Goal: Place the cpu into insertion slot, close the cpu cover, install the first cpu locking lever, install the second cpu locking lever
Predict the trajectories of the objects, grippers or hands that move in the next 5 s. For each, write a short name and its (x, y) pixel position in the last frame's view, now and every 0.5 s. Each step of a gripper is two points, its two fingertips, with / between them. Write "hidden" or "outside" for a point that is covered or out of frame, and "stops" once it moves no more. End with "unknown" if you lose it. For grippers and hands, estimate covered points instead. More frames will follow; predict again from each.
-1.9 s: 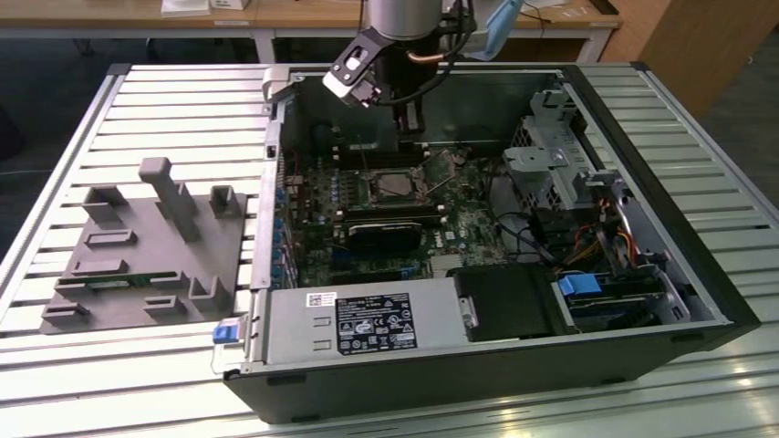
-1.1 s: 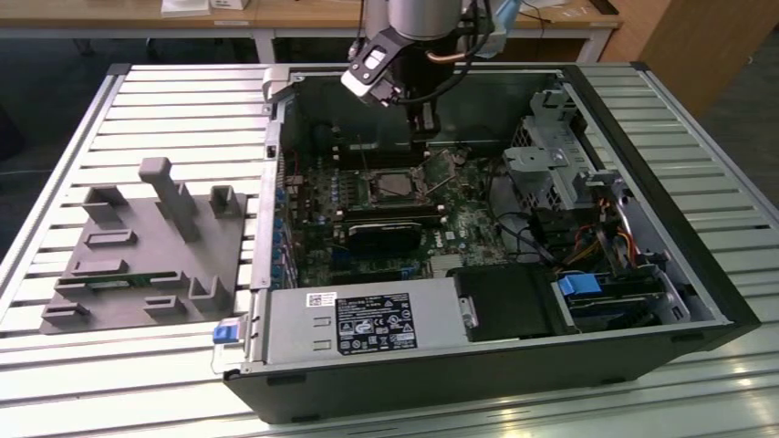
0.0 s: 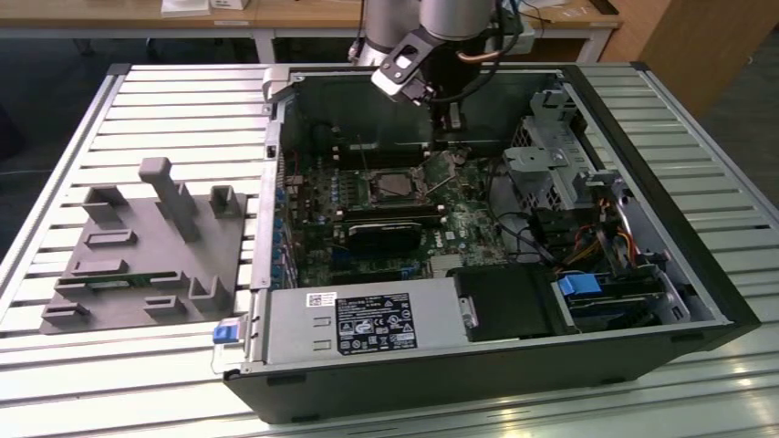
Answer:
gripper: (437, 157)/(437, 156) (445, 156)/(445, 156) (453, 156)/(453, 156) (460, 155)/(460, 155) (466, 155)/(466, 155) (467, 155)/(467, 155) (467, 158)/(467, 157) (466, 161)/(466, 161) (465, 164)/(465, 164) stops

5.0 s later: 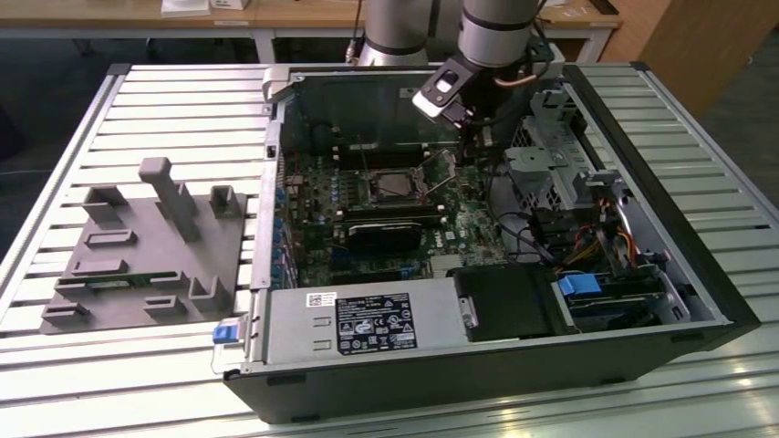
metal CPU locking lever: (439, 185) (439, 185) (439, 185) (438, 184) (436, 184) (434, 183) (432, 182) (427, 181) (423, 181) stops
gripper: (463, 169)/(463, 169) (463, 170)/(463, 170) (462, 170)/(462, 170) (456, 171)/(456, 171) (452, 171)/(452, 171) (450, 171)/(450, 171) (443, 172)/(443, 172) (434, 172)/(434, 172) (427, 173)/(427, 173) stops

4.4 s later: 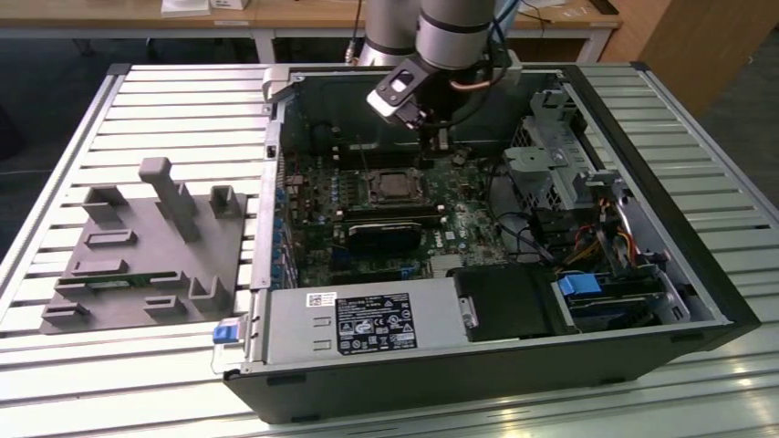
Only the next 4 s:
gripper: (424, 173)/(424, 173) (421, 173)/(421, 173) (417, 173)/(417, 173) (413, 174)/(413, 174) (409, 174)/(409, 174) (404, 175)/(404, 175) stops

